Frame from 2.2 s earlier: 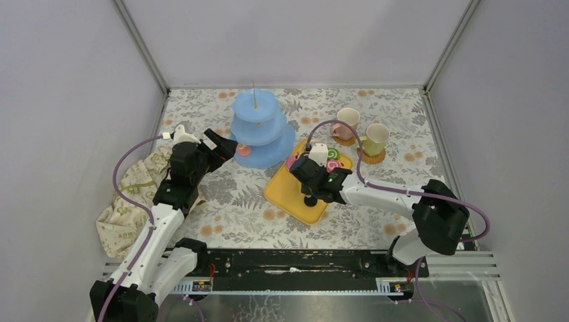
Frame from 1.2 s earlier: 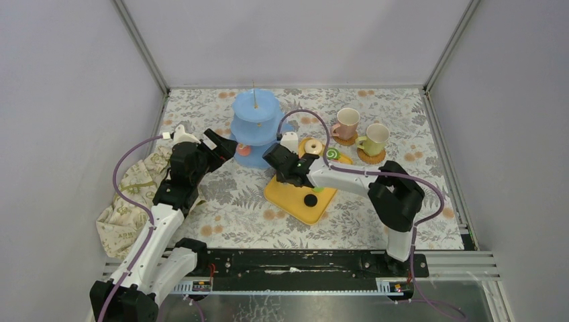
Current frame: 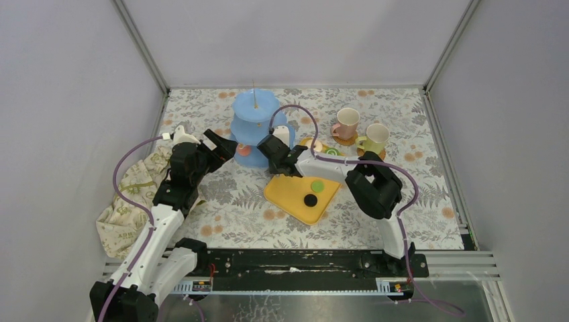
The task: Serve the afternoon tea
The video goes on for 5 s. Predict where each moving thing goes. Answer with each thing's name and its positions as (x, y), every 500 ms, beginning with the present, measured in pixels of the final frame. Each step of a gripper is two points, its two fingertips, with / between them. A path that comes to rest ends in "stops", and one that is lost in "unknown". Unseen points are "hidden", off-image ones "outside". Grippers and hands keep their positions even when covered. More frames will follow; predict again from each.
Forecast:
robot's right gripper: (274, 167)/(279, 166) (270, 166)/(278, 165) (270, 166)/(278, 165) (272, 169)/(280, 168) (273, 168)/(281, 168) (275, 169)/(283, 168) (277, 170)/(284, 170) (278, 171)/(284, 171) (281, 179)/(287, 178) (287, 195)/(292, 193) (294, 206)/(299, 205)

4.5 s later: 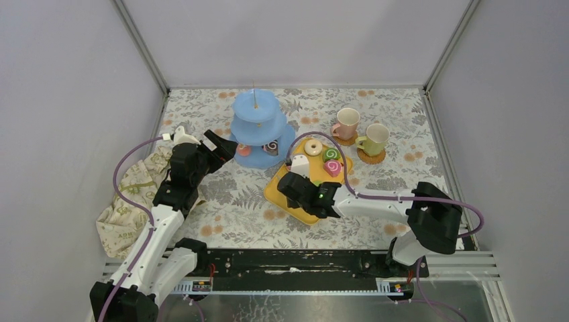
pink donut: (294, 164) (294, 164) (294, 164) (294, 164) (294, 164) (294, 164) (294, 168) (294, 172) stops
small grey tongs: hidden (292, 193) (292, 194) (289, 193) hidden hidden hidden hidden hidden (298, 203) hidden
robot's right gripper: (288, 196)/(293, 194) (293, 206)/(299, 205) (293, 206)/(298, 206) (289, 205)/(296, 204) (283, 200)/(293, 199) (280, 196)/(292, 195) (281, 197)/(292, 196) (285, 199)/(292, 198) (293, 211)/(298, 210) (296, 211)/(300, 209) (292, 221)/(296, 219)

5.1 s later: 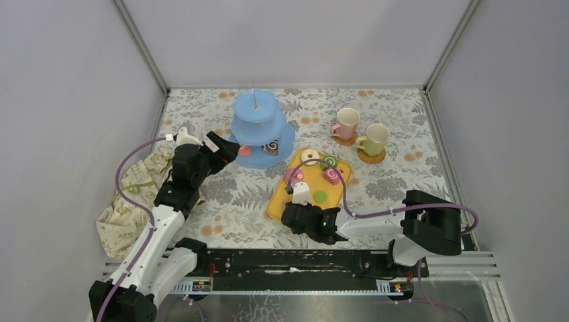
small grey tongs: hidden hidden hidden hidden (303, 198) (306, 195) (307, 190) (305, 185) stops
robot's right gripper: (291, 220)/(296, 218) (285, 216)/(293, 214) (286, 215)/(293, 213) (294, 215)/(301, 214) (304, 200)/(313, 201) (304, 192)/(313, 194) (300, 189)/(309, 191) (299, 187)/(308, 188) (296, 182)/(305, 185) (300, 186)/(302, 187) (301, 186)/(302, 186)

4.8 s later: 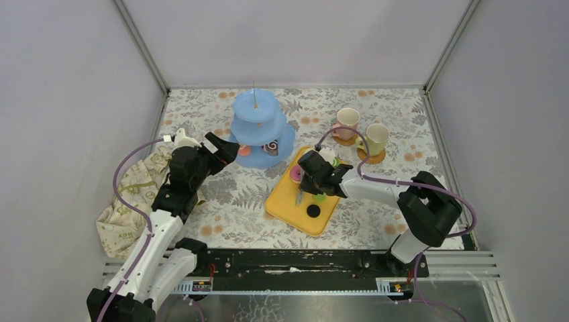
pink donut: (299, 173) (298, 169) (291, 156) (281, 141) (273, 128) (270, 125) stops
small grey tongs: (301, 189) (301, 186) (294, 172) (284, 156) (276, 142) (274, 137) stops
robot's right gripper: (301, 187)/(302, 187) (301, 183)/(302, 184) (293, 168)/(294, 168) (276, 148)/(276, 148) (277, 141)/(278, 141) (274, 136)/(275, 136) stops

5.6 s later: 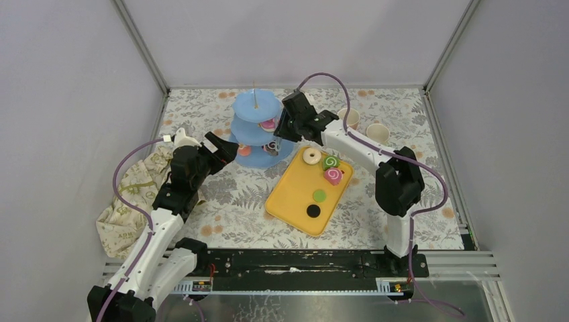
small grey tongs: (277, 138) (288, 151) (300, 166) (308, 171) (310, 166) stops
robot's right gripper: (275, 134)/(281, 136) (287, 153)/(294, 155) (300, 171)/(307, 174) (304, 171)/(310, 174) (307, 166)/(313, 169) (309, 167)/(316, 170) (311, 168)/(319, 171) (309, 166)/(317, 169) (310, 168)/(317, 171) (312, 169)/(314, 170) (312, 165)/(314, 166)

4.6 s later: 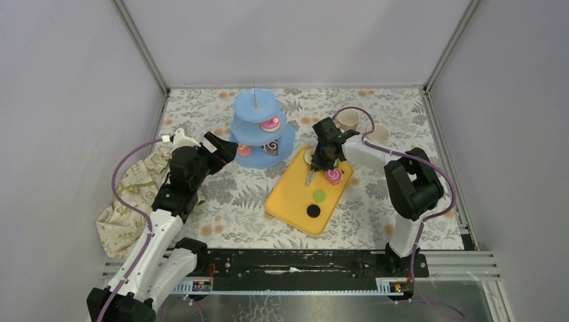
small grey tongs: (312, 168) (313, 167) (314, 170) (314, 177) (314, 187) (312, 193) (309, 195) stops
robot's right gripper: (312, 169)/(314, 170) (312, 164)/(314, 165) (303, 180)/(308, 180) (307, 179)/(313, 178) (311, 188)/(316, 186) (305, 198)/(312, 196) (304, 199)/(312, 197) (302, 198)/(312, 195) (300, 197)/(312, 193) (298, 185)/(311, 180) (311, 146)/(332, 144)

